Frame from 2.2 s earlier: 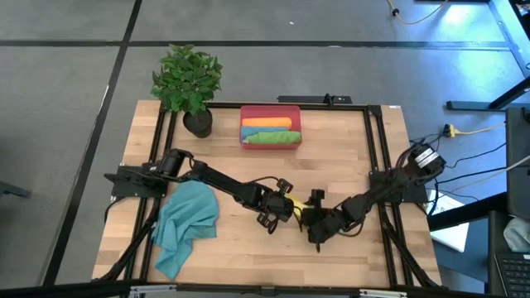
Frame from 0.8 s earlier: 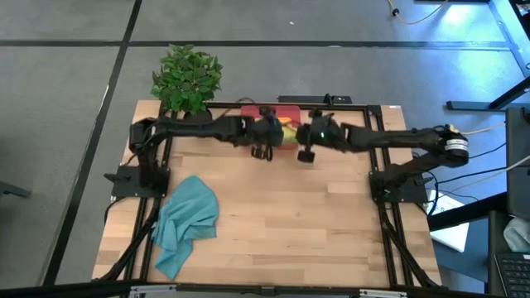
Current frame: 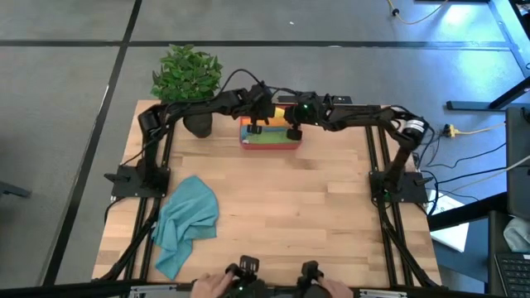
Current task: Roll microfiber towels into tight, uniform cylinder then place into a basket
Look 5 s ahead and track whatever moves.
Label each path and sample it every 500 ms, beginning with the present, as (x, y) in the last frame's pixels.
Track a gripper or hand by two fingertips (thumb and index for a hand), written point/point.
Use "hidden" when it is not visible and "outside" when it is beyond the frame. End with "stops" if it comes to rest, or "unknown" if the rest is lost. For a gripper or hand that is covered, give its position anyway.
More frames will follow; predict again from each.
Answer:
yellow rolled towel: (275, 113) (271, 110) (270, 108) (268, 107) (266, 107) stops
hand on the left: (225, 291)/(231, 272) (223, 286)/(229, 265) (221, 284)/(228, 263) (220, 283)/(227, 262) (215, 291)/(219, 268) outside outside outside outside outside outside
robot's left gripper: (263, 110)/(263, 110) (260, 109)/(260, 110) (256, 105)/(256, 106) (258, 109)/(258, 114) (254, 100)/(254, 110) (248, 106)/(250, 116) (244, 152)/(246, 162) (238, 172)/(241, 181) (241, 167)/(244, 176) (240, 182)/(242, 192) (236, 203)/(236, 214)
robot's right gripper: (284, 115)/(284, 113) (281, 115)/(282, 113) (289, 110)/(292, 100) (287, 109)/(290, 100) (286, 111)/(289, 102) (290, 127)/(292, 118) (291, 167)/(292, 157) (278, 199)/(277, 188) (273, 192)/(274, 181) (275, 208)/(276, 198) (280, 223)/(280, 212)

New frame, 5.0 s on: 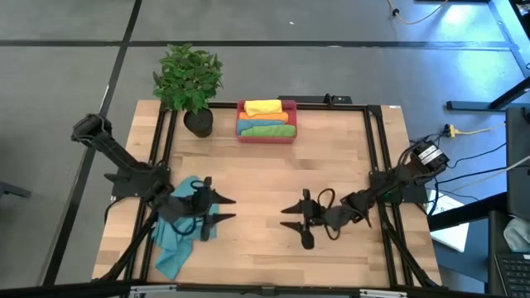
teal microfiber towel: (184, 222) (184, 222) (184, 222) (184, 222) (184, 222) (184, 222) (185, 223) (187, 223) (195, 228) (202, 236) (200, 240)
robot's left gripper: (236, 203)/(236, 214) (239, 233)/(238, 245) (236, 229)/(239, 239) (222, 234)/(225, 243) (217, 238)/(219, 243) (210, 232)/(213, 241) (210, 227)/(214, 237) (215, 233)/(215, 234) (230, 233)/(230, 233) (208, 255)/(208, 255) (185, 271)/(185, 271)
robot's right gripper: (280, 223)/(280, 212) (282, 242)/(282, 230) (273, 250)/(274, 238) (272, 250)/(273, 238) (272, 250)/(272, 238) (272, 250)/(272, 238) (272, 250)/(272, 238) (272, 250)/(272, 238) (272, 250)/(272, 238) (253, 247)/(251, 234) (247, 228)/(243, 217)

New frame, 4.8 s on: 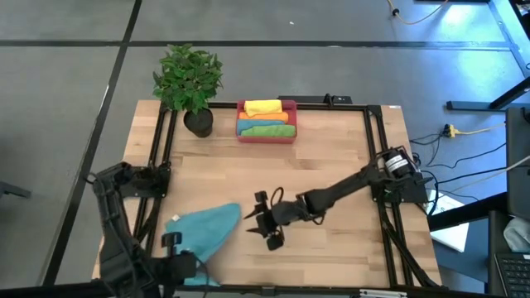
teal microfiber towel: (200, 240) (200, 241) (200, 241) (200, 240) (207, 235) (239, 216) (262, 201) (260, 189) (259, 157) (262, 176) (262, 208)
robot's left gripper: (191, 269)/(191, 269) (183, 271)/(183, 271) (183, 270)/(183, 270) (182, 270)/(182, 271) (182, 267)/(182, 267) (210, 244)/(210, 244) (226, 217)/(226, 217) (220, 197)/(220, 197) (211, 147)/(211, 147) (220, 182)/(220, 182) (219, 239)/(219, 239)
robot's right gripper: (247, 232)/(244, 221) (250, 229)/(245, 220) (245, 218)/(239, 210) (241, 219)/(236, 212) (243, 209)/(243, 208) (267, 197)/(267, 197) (299, 169)/(299, 168) (310, 162)/(310, 162) (314, 138)/(314, 138) (309, 179)/(309, 179) (308, 247)/(308, 247)

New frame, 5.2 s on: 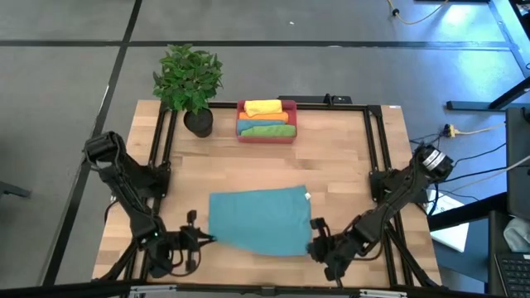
teal microfiber towel: (262, 220) (260, 211) (259, 208) stops
robot's left gripper: (218, 241)/(218, 241) (213, 209)/(213, 209) (216, 200)/(216, 200) (217, 194)/(219, 199) (228, 214)/(230, 220) (226, 226)/(228, 232) (221, 226)/(223, 231) (223, 226)/(225, 232) (224, 226)/(226, 232) (225, 224)/(227, 230) (223, 221)/(225, 227)
robot's right gripper: (308, 253)/(308, 253) (304, 206)/(304, 206) (304, 194)/(304, 193) (307, 183)/(309, 180) (306, 218)/(306, 213) (306, 222)/(307, 219) (308, 222)/(308, 221) (306, 226)/(306, 226) (303, 226)/(304, 226) (299, 225)/(299, 225) (298, 227)/(298, 226)

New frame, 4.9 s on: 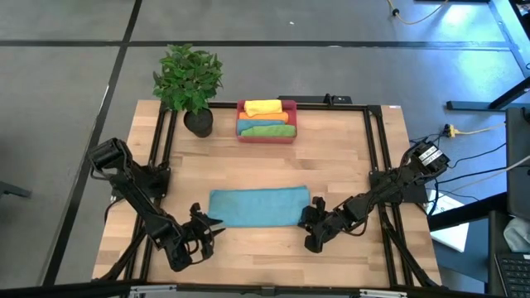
robot's left gripper: (224, 223)/(225, 229) (220, 220)/(222, 226) (217, 221)/(220, 226) (216, 220)/(218, 225) (212, 218)/(214, 224) (210, 218)/(212, 223) (210, 218)/(212, 224) (210, 220)/(212, 225) (217, 227)/(218, 234) (226, 229)/(227, 237) (220, 220)/(221, 228)
robot's right gripper: (298, 227)/(298, 226) (300, 225)/(301, 225) (301, 227)/(302, 226) (303, 228)/(303, 227) (305, 228)/(305, 227) (306, 230)/(306, 229) (299, 223)/(299, 223) (308, 220)/(308, 219) (308, 221)/(308, 221) (309, 223)/(309, 222) (313, 225)/(313, 224)

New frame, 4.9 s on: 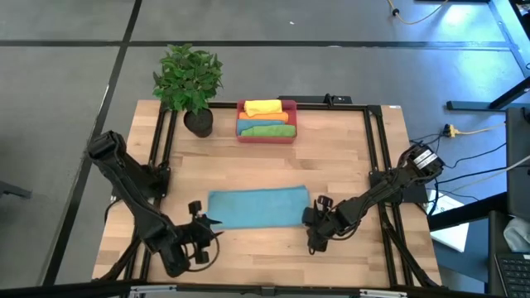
teal microfiber towel: (258, 208) (266, 206) (273, 204) (273, 204) (274, 203) (277, 199) stops
robot's left gripper: (222, 224)/(223, 232) (223, 212)/(225, 220) (223, 212)/(225, 219) (221, 195)/(224, 201) (220, 195)/(223, 201) (233, 227)/(233, 234) (232, 226)/(233, 233) (233, 234)/(232, 243) (222, 233)/(220, 241) (231, 230)/(230, 238) (233, 232)/(232, 240)
robot's right gripper: (310, 225)/(310, 224) (319, 215)/(319, 214) (322, 212)/(322, 211) (315, 212)/(315, 212) (318, 204)/(319, 204) (319, 181)/(319, 180) (308, 191)/(308, 190) (273, 227)/(273, 221) (266, 237)/(266, 225) (265, 239)/(266, 227) (259, 248)/(258, 237)

